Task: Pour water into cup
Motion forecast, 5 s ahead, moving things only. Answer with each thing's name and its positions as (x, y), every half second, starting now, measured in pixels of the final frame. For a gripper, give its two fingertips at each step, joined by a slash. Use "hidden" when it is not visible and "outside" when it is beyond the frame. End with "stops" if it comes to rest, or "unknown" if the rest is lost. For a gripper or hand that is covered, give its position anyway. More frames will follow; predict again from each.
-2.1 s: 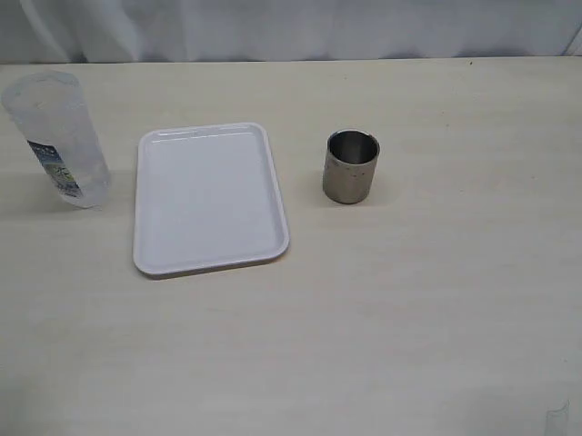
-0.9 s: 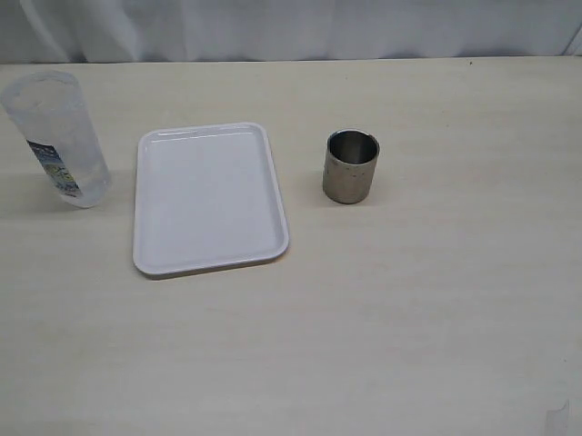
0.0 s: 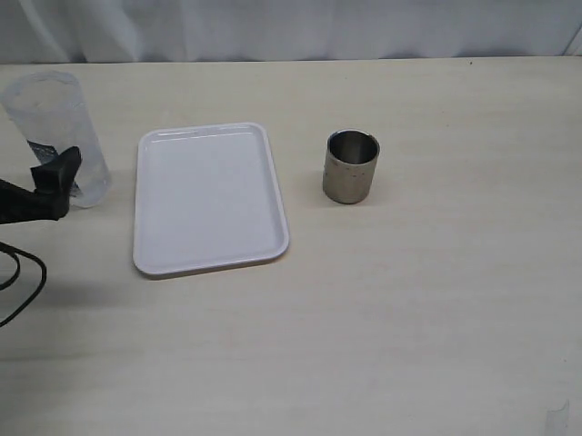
robot's left gripper: outside/(78, 154) (24, 133)/(101, 147) (42, 125)/(114, 140) (53, 124)/(103, 134) (58, 124)/(107, 135) stops
robot's right gripper: outside outside outside outside (560, 133)/outside (414, 149)/(477, 123) (360, 166)/(405, 136) (339, 178)/(379, 148) (327, 175)/(362, 144) (319, 183)/(351, 149) (302, 182)/(334, 146)

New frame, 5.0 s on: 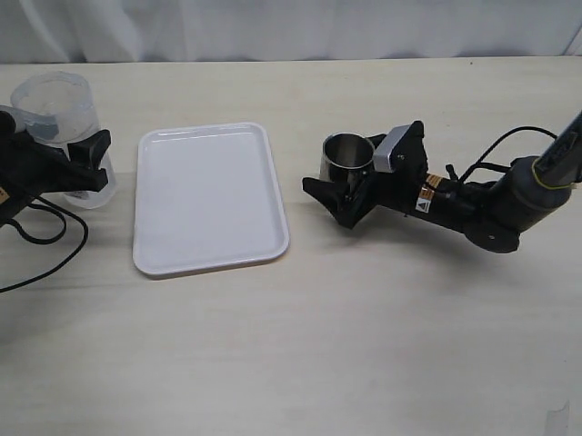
clear plastic tumbler with label: (67, 142) (68, 142) (68, 142) (84, 144) (96, 139) (101, 121) (109, 94) (145, 89) (154, 88) (163, 91) (165, 93)
stainless steel cup: (346, 170) (339, 172) (331, 173) (318, 168) (289, 169) (237, 182) (226, 179) (221, 184) (216, 181) (206, 192) (204, 187)
robot's left gripper: (59, 125)/(108, 135) (59, 125)/(108, 135) (60, 124)/(109, 136) (86, 125)/(131, 140) (89, 122)/(133, 137) (96, 99)/(140, 118) (108, 74)/(150, 97) (144, 73)/(182, 105) (151, 71)/(187, 112) (163, 73)/(192, 124) (165, 71)/(189, 126)
robot's right gripper: (302, 182)/(334, 146) (305, 179)/(331, 149) (295, 188)/(314, 152) (293, 184)/(309, 147) (228, 192)/(238, 151) (192, 213)/(202, 168) (190, 202)/(203, 158) (187, 207)/(198, 167) (183, 206)/(190, 164) (174, 221)/(179, 176) (172, 215)/(179, 171)

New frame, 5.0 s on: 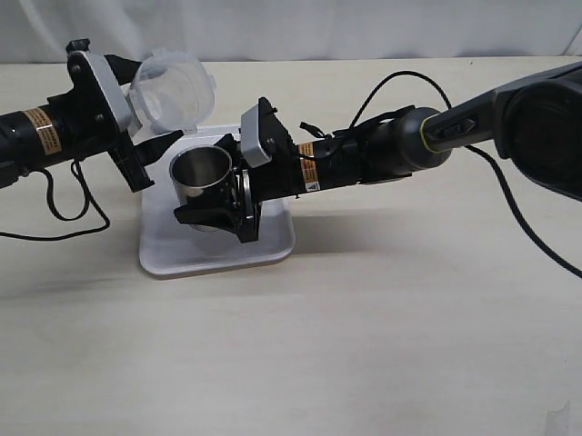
clear plastic tumbler with label: (165, 93) (166, 95) (167, 101) (169, 103) (169, 104) (168, 104) (167, 101) (167, 96) (165, 89) (162, 80) (165, 75)
robot's left gripper: (165, 71)/(189, 126) (166, 71)/(187, 128) (169, 71)/(184, 129) (174, 69)/(187, 128) (177, 69)/(185, 127) (177, 68)/(183, 125) (179, 65)/(183, 121) (178, 57)/(183, 113) (176, 49)/(182, 105) (171, 37)/(178, 93) (173, 37)/(176, 91)

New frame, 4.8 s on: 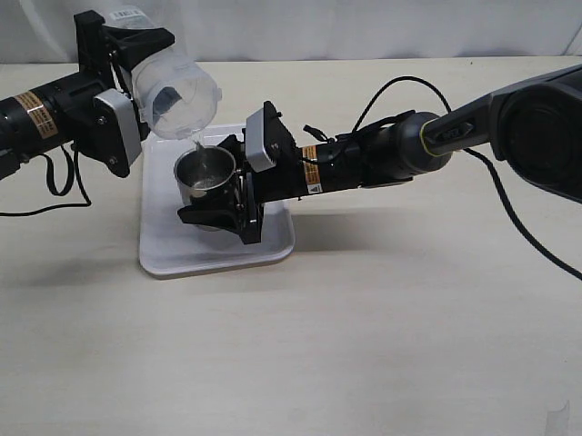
clear plastic tumbler with label: (163, 76) (168, 73) (171, 71) (170, 71) (159, 60) (93, 40) (38, 52) (39, 68) (47, 84) (50, 92) (51, 92)
robot's left gripper: (172, 37)/(177, 91) (178, 38)/(178, 89) (184, 35)/(183, 86) (183, 35)/(182, 85) (178, 31)/(186, 88) (52, 11)/(111, 30) (11, 48)/(64, 42) (18, 56)/(70, 53) (37, 78)/(86, 78) (33, 79)/(91, 79) (19, 83)/(92, 83)

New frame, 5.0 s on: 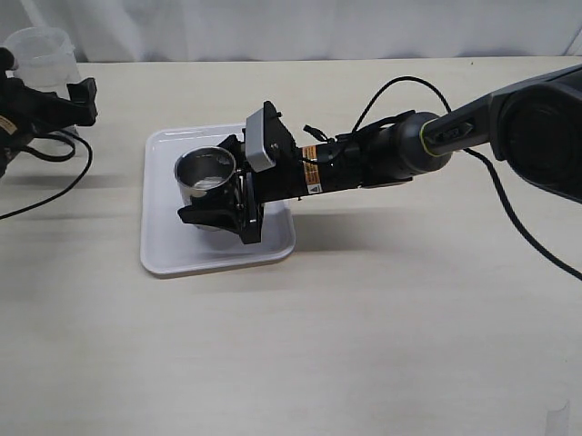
stainless steel cup: (207, 187) (207, 187) (208, 188) (267, 159) (303, 147) (311, 153) (311, 159) stops
robot's left gripper: (19, 83)/(92, 83) outside/(76, 94) outside/(40, 84) outside/(23, 66) outside/(23, 65) outside/(23, 60) outside/(23, 59) outside/(23, 58) outside/(23, 58) outside/(24, 58) outside/(7, 61)
robot's right gripper: (176, 215)/(182, 170) (176, 215)/(182, 170) (177, 215)/(184, 170) (241, 171)/(252, 133) (278, 155)/(291, 121) (281, 171)/(293, 136) (280, 175)/(293, 140) (280, 175)/(293, 140) (278, 172)/(297, 127) (276, 131)/(293, 94) (292, 89)/(293, 87)

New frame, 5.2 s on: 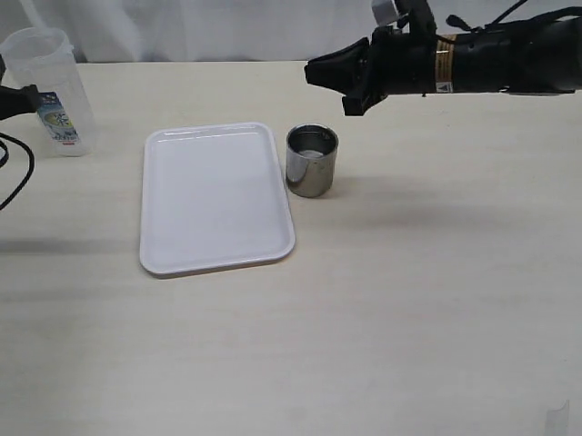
robot's right gripper: (305, 68)/(307, 66) outside outside outside outside outside outside outside outside outside outside

